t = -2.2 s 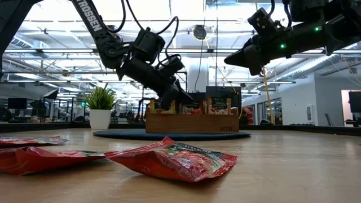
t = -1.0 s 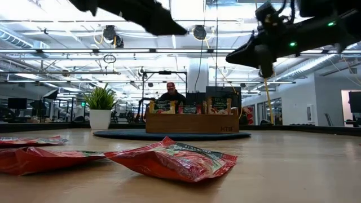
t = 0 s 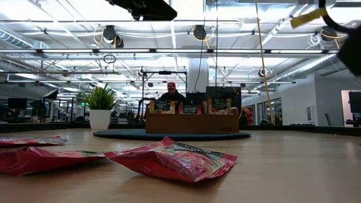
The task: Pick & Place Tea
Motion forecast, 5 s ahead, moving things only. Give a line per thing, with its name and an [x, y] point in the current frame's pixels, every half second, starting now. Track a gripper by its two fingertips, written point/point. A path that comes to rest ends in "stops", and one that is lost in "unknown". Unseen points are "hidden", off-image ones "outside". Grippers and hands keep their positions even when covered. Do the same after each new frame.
red tea packet: hidden [356, 149] [326, 149] [326, 149] [320, 148] [265, 96] [220, 75] [178, 84] [174, 60] [175, 53] [176, 50]
robot's left gripper: [175, 17]/[178, 15] [175, 17]/[178, 15] [175, 17]/[178, 15] [175, 17]/[178, 15] [175, 17]/[178, 15] [175, 17]/[178, 15] [176, 14]/[179, 12] [174, 23]/[177, 20] [165, 46]/[169, 44] [173, 35]/[176, 30] [174, 36]/[178, 31]
robot's right gripper: outside outside [333, 120]/[333, 120] outside/[328, 137] [351, 167]/[343, 164] [270, 107]/[270, 107] [227, 81]/[227, 81] [171, 94]/[171, 94] [174, 68]/[174, 68] [173, 65]/[173, 65] [173, 54]/[173, 54]

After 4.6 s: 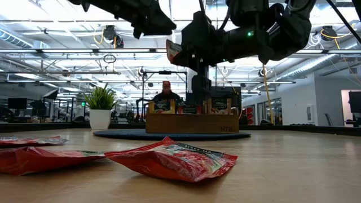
red tea packet: [175, 52] [176, 49] [176, 50] [176, 54] [184, 69] [186, 75] [187, 75] [188, 74] [189, 76] [192, 81] [190, 94]
robot's left gripper: [174, 33]/[177, 28] [174, 36]/[177, 32] [175, 48]/[175, 48] [176, 42]/[176, 42] [186, 57]/[186, 57] [188, 60]/[188, 60] [189, 58]/[189, 58] [189, 58]/[189, 58] [187, 58]/[187, 58] [172, 24]/[172, 24] [168, 32]/[168, 31]
robot's right gripper: [173, 62]/[173, 62] [173, 54]/[173, 54] [172, 51]/[172, 51] [183, 67]/[183, 67] [201, 44]/[201, 44] [185, 59]/[183, 59] [194, 66]/[193, 65] [190, 61]/[189, 62] [185, 67]/[185, 67] [195, 75]/[195, 75] [191, 89]/[191, 89]

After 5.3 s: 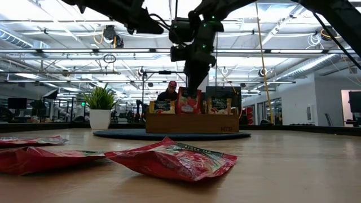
red tea packet: [189, 101] [191, 109] [186, 108] [180, 95] [178, 78] [178, 62] [176, 58] [174, 55] [171, 40] [167, 18] [165, 15]
wooden tea organizer box: [192, 119] [192, 119] [188, 119] [183, 119] stops
robot's left gripper: [164, 31]/[164, 31] [158, 22]/[159, 21] [158, 23]/[159, 22] [156, 29]/[157, 28] [166, 58]/[167, 57] [165, 55]/[167, 54] [165, 54]/[166, 52] [164, 58]/[165, 57] [167, 51]/[167, 51] [169, 26]/[169, 26] [161, 24]/[161, 24]
robot's right gripper: [192, 96]/[192, 96] [202, 109]/[202, 109] [189, 105]/[189, 105] [187, 100]/[187, 100] [178, 60]/[178, 60] [185, 58]/[185, 58] [182, 57]/[182, 57] [179, 54]/[179, 54] [188, 60]/[188, 60] [211, 81]/[211, 81] [190, 29]/[191, 30]

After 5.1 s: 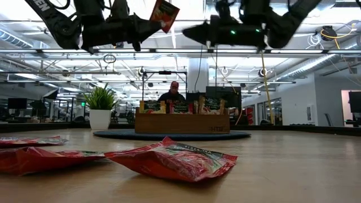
red tea packet: [165, 15] [165, 19] [166, 24] [166, 28] [170, 32] [175, 37] [184, 62] [184, 97] [182, 105] [181, 111] [182, 115]
robot's left gripper: [161, 24]/[161, 23] [162, 29]/[162, 29] [163, 34]/[163, 34] [163, 35]/[163, 34] [163, 38]/[163, 37] [162, 48]/[163, 46] [160, 52]/[162, 49] [159, 55]/[161, 53] [159, 58]/[161, 55] stops
robot's right gripper: [182, 30]/[184, 32] [171, 16]/[172, 19] [163, 16]/[163, 18] [164, 31]/[164, 32] [169, 28]/[169, 28] [175, 31]/[175, 31] [187, 54]/[187, 54] [185, 93]/[185, 93] [181, 100]/[181, 100] [187, 111]/[187, 111] [185, 111]/[185, 111]

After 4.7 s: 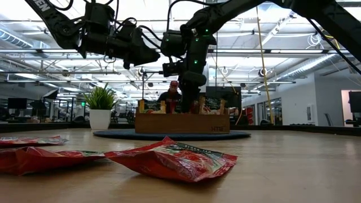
robot's left gripper: [159, 58]/[161, 55] [158, 60]/[161, 57] [158, 60]/[161, 57] [158, 60]/[161, 57] [158, 60]/[161, 57] [158, 59]/[161, 57] [158, 60]/[161, 57] [158, 61]/[160, 58] [158, 61]/[160, 59] [158, 61]/[160, 59] [163, 50]/[162, 48]
robot's right gripper: [185, 112]/[185, 112] [184, 111]/[184, 111] [180, 94]/[180, 92] [184, 104]/[184, 104] [180, 118]/[180, 118] [184, 127]/[184, 127] [181, 124]/[181, 124] [179, 117]/[179, 117] [178, 115]/[178, 115] [179, 109]/[179, 109] [198, 69]/[198, 69]

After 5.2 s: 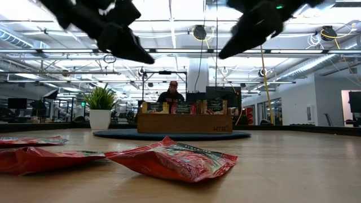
red tea packet: [29, 141] [29, 141] [30, 141] [31, 141] [38, 141] [68, 140] [68, 140] [69, 140] stops
red tea packet: hidden hidden hidden hidden hidden [11, 138] [11, 138] [27, 128] [43, 118] [98, 80] [157, 43]
robot's left gripper: [157, 61]/[156, 61] [78, 60]/[74, 59] outside outside outside [10, 139]/[1, 141] [23, 123]/[10, 131] [17, 144]/outside [13, 154]/[1, 161] [108, 73]/[108, 74] [162, 51]/[162, 52]
robot's right gripper: [216, 58]/[216, 58] [250, 24]/[250, 24] outside outside outside outside outside outside outside [249, 25]/[249, 25] [217, 52]/[217, 53]

